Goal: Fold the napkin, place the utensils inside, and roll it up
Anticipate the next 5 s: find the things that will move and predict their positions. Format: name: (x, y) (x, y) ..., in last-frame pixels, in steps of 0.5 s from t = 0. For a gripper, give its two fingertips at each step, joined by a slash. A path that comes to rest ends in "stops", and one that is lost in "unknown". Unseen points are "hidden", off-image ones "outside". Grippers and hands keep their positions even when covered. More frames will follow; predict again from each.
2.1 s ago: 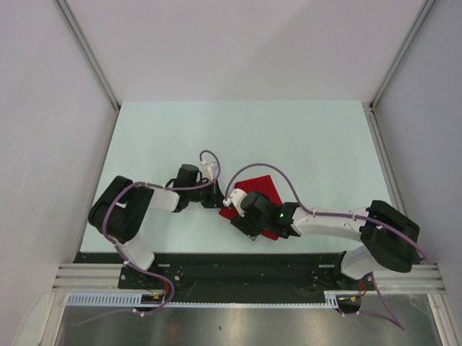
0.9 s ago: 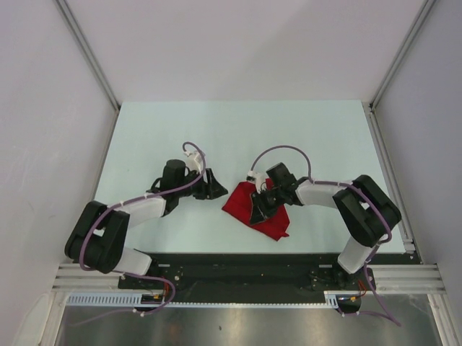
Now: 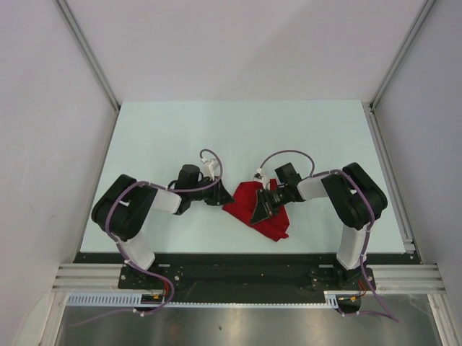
robot's left gripper: (232, 199)/(234, 200) (234, 200)/(234, 200) (235, 201)/(235, 201) (235, 201)/(235, 201) (229, 194)/(238, 194) (224, 190)/(232, 190) (232, 194)/(238, 195) (239, 199)/(241, 199) stops
robot's right gripper: (251, 223)/(251, 223) (250, 211)/(259, 208) (244, 222)/(253, 209) (249, 224)/(254, 217) (248, 222)/(250, 219) (250, 220)/(251, 219) (255, 218)/(255, 218) (255, 218)/(256, 218) (251, 209)/(260, 207) (244, 226)/(253, 215) (249, 221)/(258, 210)

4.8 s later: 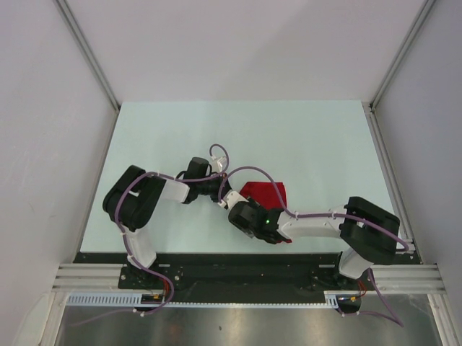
red napkin: (265, 209) (264, 209) (264, 210) (257, 215) (248, 220) stops
robot's left gripper: (240, 201)/(240, 201) (239, 201)/(239, 201) (238, 200)/(240, 200) (219, 188)/(228, 187) (217, 206)/(226, 204) (221, 213)/(228, 212) (223, 217)/(224, 217) (224, 218)/(224, 218) (226, 217)/(226, 217) (224, 216)/(229, 215) (208, 197)/(220, 196)
robot's right gripper: (249, 223)/(257, 213) (249, 220)/(258, 210) (252, 220)/(254, 217) (236, 228)/(237, 227) (237, 232)/(238, 231) (239, 231)/(240, 230) (240, 230)/(241, 230) (241, 216)/(249, 210) (237, 239)/(243, 223) (240, 233)/(242, 229) (239, 230)/(240, 229)

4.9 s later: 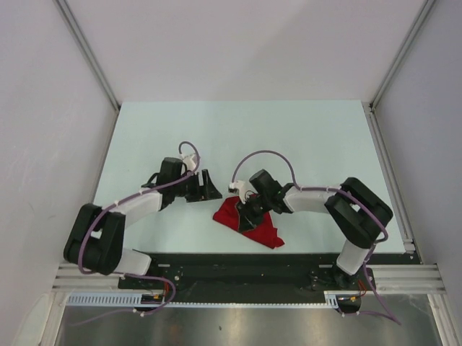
robot's left gripper: (208, 198)/(221, 196) (216, 205)/(225, 205) (224, 209)/(230, 209) (224, 213)/(228, 213) (226, 214)/(226, 214) (226, 214)/(226, 214) (226, 214)/(226, 214) (214, 199)/(225, 198) (220, 195)/(229, 195) (227, 206)/(234, 206) (234, 205)/(234, 205)
robot's right gripper: (239, 231)/(240, 229) (243, 229)/(243, 229) (244, 228)/(244, 228) (244, 227)/(244, 228) (242, 220)/(249, 218) (243, 229)/(255, 215) (251, 235)/(259, 226) (251, 234)/(254, 232) (253, 231)/(254, 231) (253, 230)/(254, 230) (251, 224)/(257, 225)

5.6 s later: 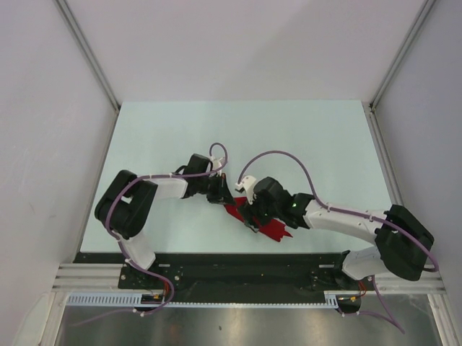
robot's left gripper: (235, 204)/(235, 204) (235, 204)/(235, 204) (220, 184)/(230, 182) (228, 189)/(236, 189) (236, 199)/(238, 199) (238, 198)/(238, 198) (238, 199)/(238, 199) (239, 198)/(239, 198) (232, 193)/(240, 191) (225, 186)/(234, 185) (234, 193)/(242, 193)
robot's right gripper: (246, 223)/(257, 210) (252, 226)/(256, 220) (253, 223)/(254, 222) (254, 221)/(255, 221) (254, 220)/(255, 220) (253, 210)/(261, 206) (246, 219)/(256, 207) (250, 223)/(258, 212) (250, 217)/(252, 215) stops

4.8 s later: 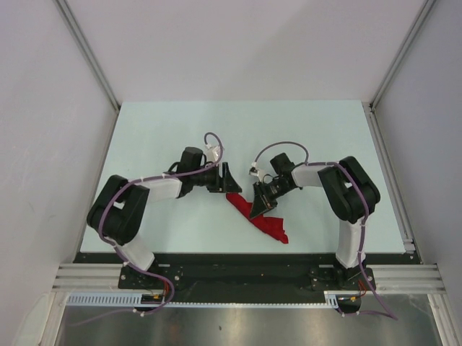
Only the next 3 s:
robot's left gripper: (232, 190)/(241, 190) (238, 197)/(240, 197) (239, 198)/(239, 198) (241, 196)/(241, 196) (240, 195)/(243, 195) (215, 166)/(227, 162) (197, 165)/(212, 160)
robot's right gripper: (250, 217)/(251, 217) (250, 216)/(251, 216) (252, 202)/(260, 200) (247, 218)/(259, 205) (252, 220)/(263, 207) (255, 216)/(261, 211) (249, 219)/(262, 211)

